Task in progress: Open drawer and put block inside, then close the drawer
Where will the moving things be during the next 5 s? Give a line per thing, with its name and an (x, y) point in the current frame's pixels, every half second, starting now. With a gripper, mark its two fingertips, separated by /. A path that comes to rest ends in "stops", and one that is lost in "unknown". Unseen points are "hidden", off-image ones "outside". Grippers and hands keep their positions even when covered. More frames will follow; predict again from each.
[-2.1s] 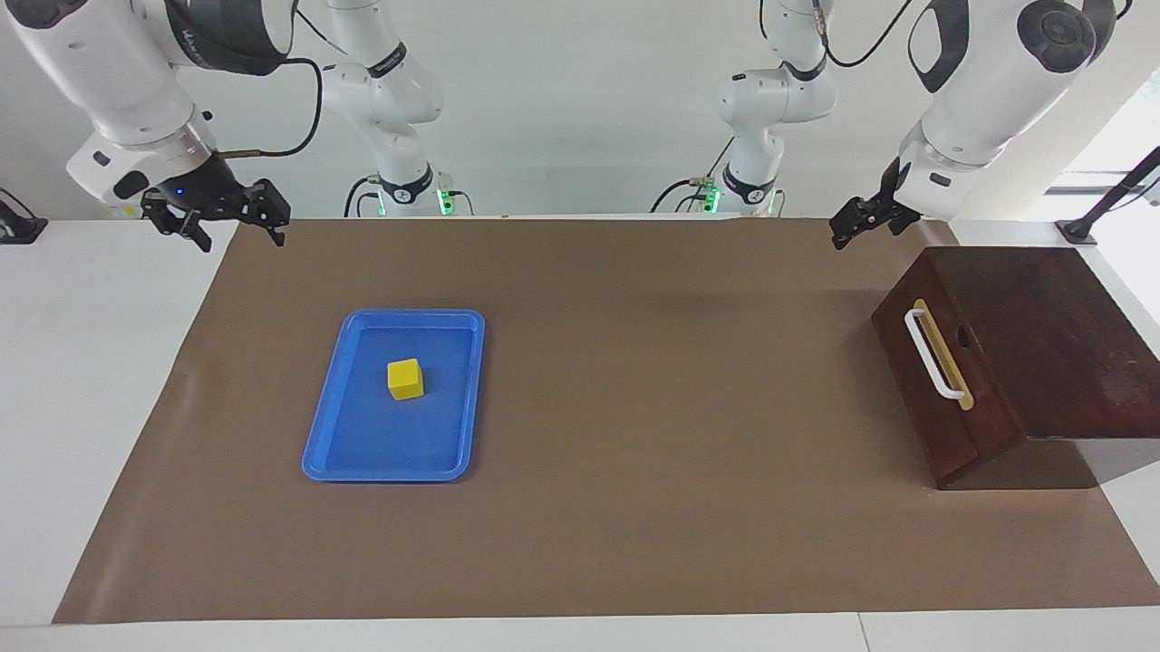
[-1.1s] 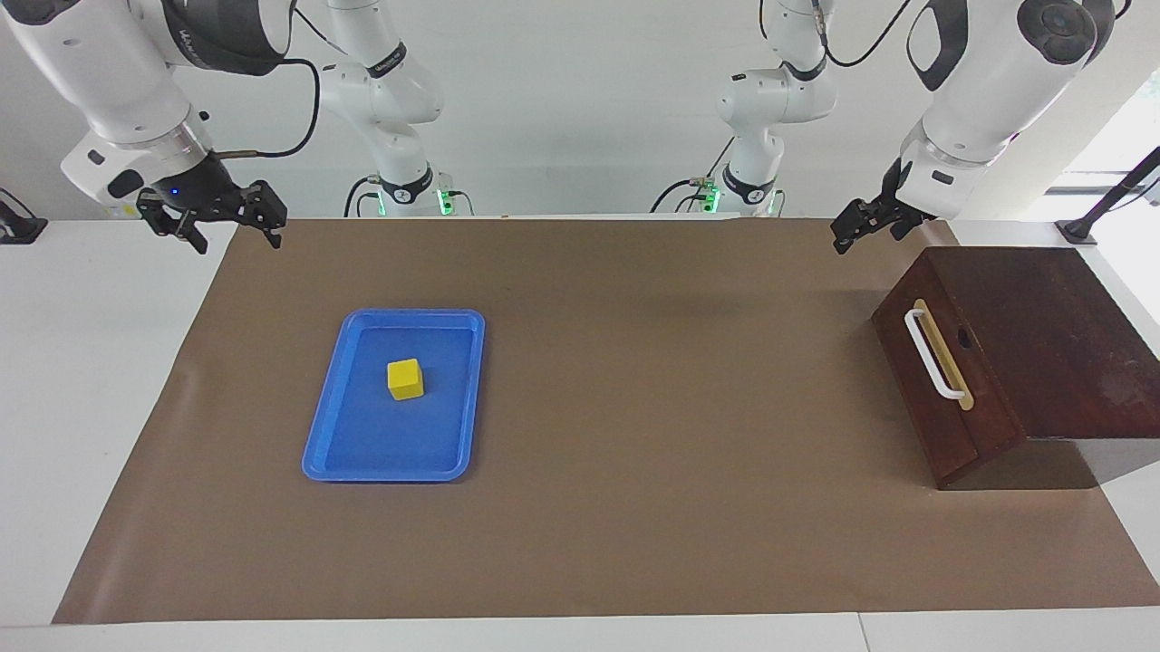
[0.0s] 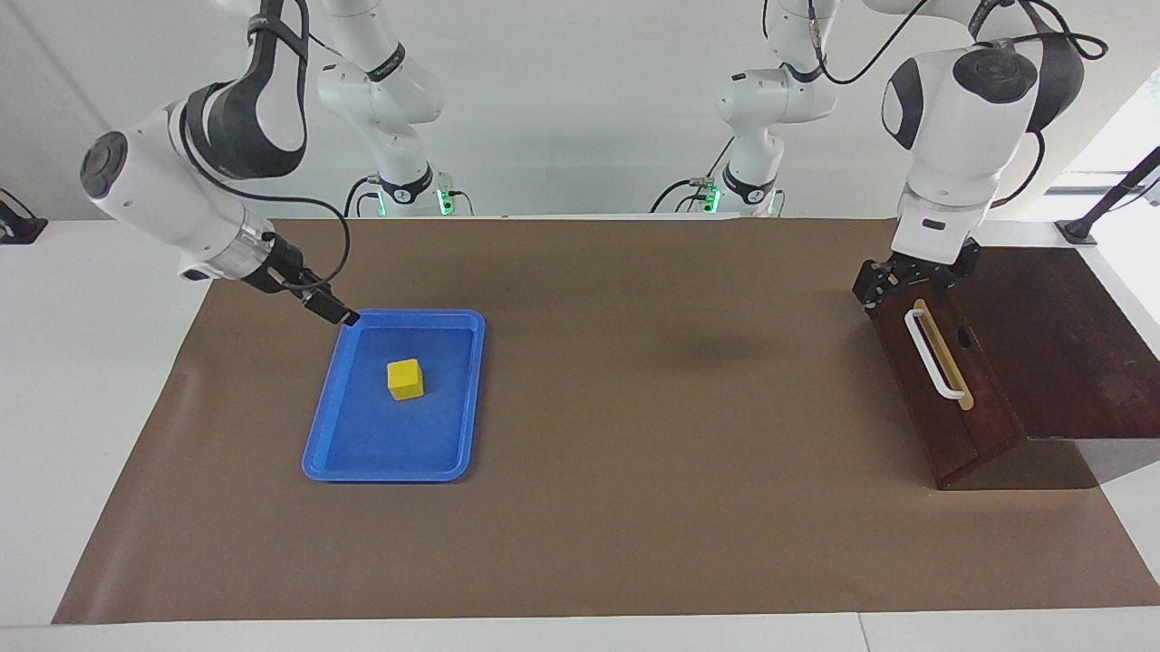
yellow block: (404, 379) (404, 379) (404, 379) (404, 379) (404, 379) (404, 379) (406, 377) (423, 379) (496, 355) (553, 350) (564, 346)
wooden drawer with white handle: (1004, 360) (1004, 360) (1004, 360) (983, 362) (919, 364) stops
robot's left gripper: (875, 314)/(934, 298) (889, 365)/(946, 352) (886, 373)/(942, 361) (845, 376)/(901, 369) (777, 370)/(833, 365) (784, 344)/(842, 333) (743, 321)/(779, 289) (692, 333)/(701, 290) (644, 360)/(640, 315) (591, 368)/(580, 323) (582, 370)/(565, 326)
robot's right gripper: (327, 292)/(354, 320) (370, 331)/(376, 371) (384, 354)/(388, 397) (389, 356)/(394, 399) (392, 355)/(398, 397) (393, 359)/(398, 398) (398, 367)/(401, 391) (417, 368)/(420, 396) (514, 339)/(519, 368) (547, 335)/(553, 363) (552, 332)/(558, 361)

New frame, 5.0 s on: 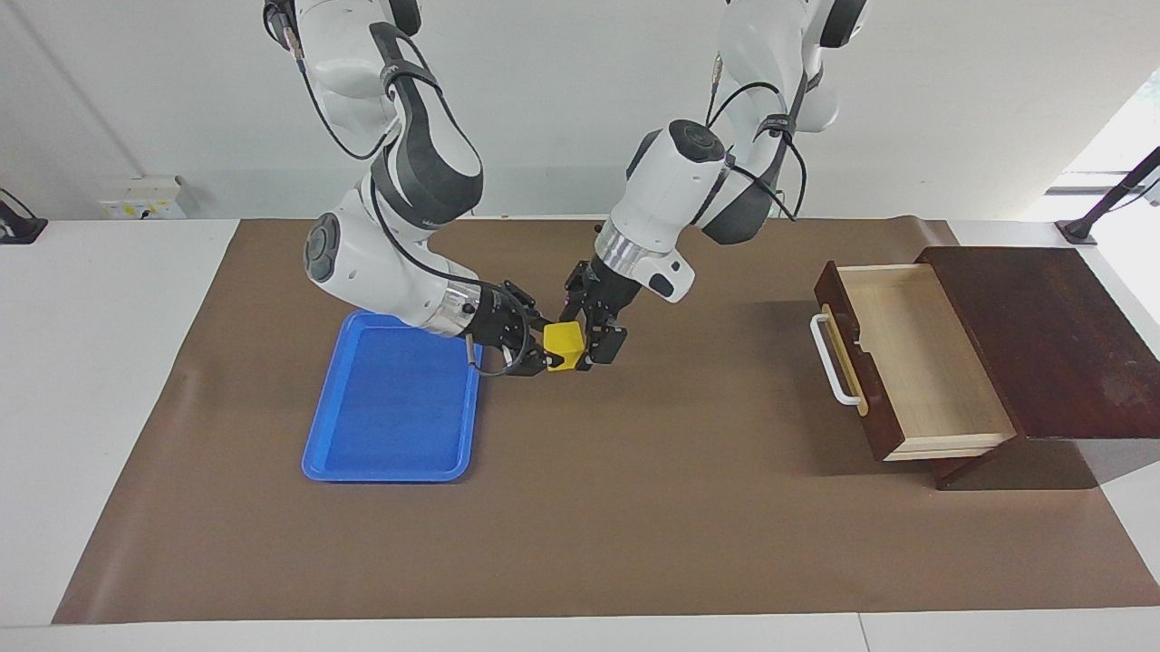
yellow block: (564, 346) (562, 344) (574, 342) (688, 326) (879, 313) (912, 337) (914, 353) stops
robot's left gripper: (582, 370)/(566, 326) (572, 369)/(561, 340) (573, 367)/(563, 340) (687, 347)/(679, 317) (911, 333)/(896, 305) (922, 361)/(905, 332) (873, 352)/(852, 306) (854, 372)/(837, 328) (854, 372)/(838, 328) (854, 372)/(838, 328) (869, 372)/(851, 329)
robot's right gripper: (552, 332)/(558, 361) (552, 332)/(558, 360) (552, 330)/(559, 360) (532, 322)/(539, 373) (425, 316)/(449, 353) (310, 287)/(363, 301) (215, 259)/(282, 258) (211, 240)/(280, 236) stops

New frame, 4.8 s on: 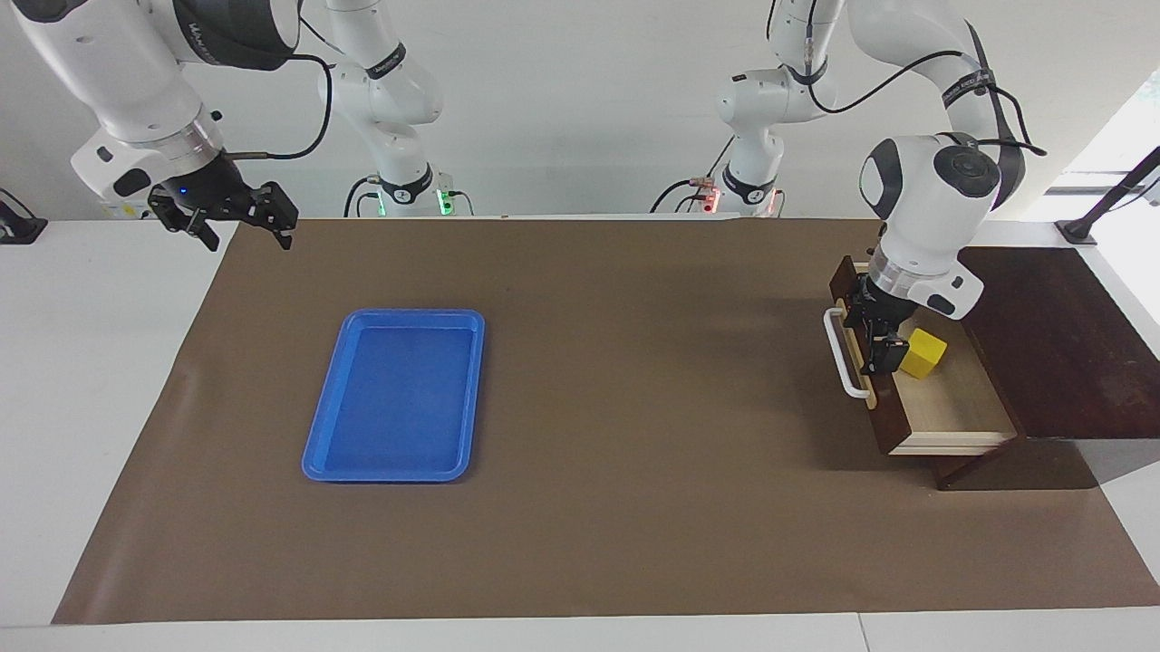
yellow block: (921, 353) (921, 353) (923, 353) (932, 352) (937, 351) (937, 351) (941, 352) (950, 353) hidden hidden hidden
wooden drawer with white handle: (930, 360) (930, 360) (933, 360) (945, 359) (953, 359) (953, 359) (958, 360) (971, 360) (993, 359) (1004, 360) (1004, 360)
robot's left gripper: (869, 372)/(851, 329) (781, 367)/(778, 324) (804, 369)/(799, 326) (863, 372)/(857, 329) (863, 372)/(857, 329) (863, 372)/(857, 329) (889, 371)/(883, 328) (897, 371)/(896, 328) (946, 365)/(951, 325) (911, 369)/(926, 332) (885, 323)/(921, 293)

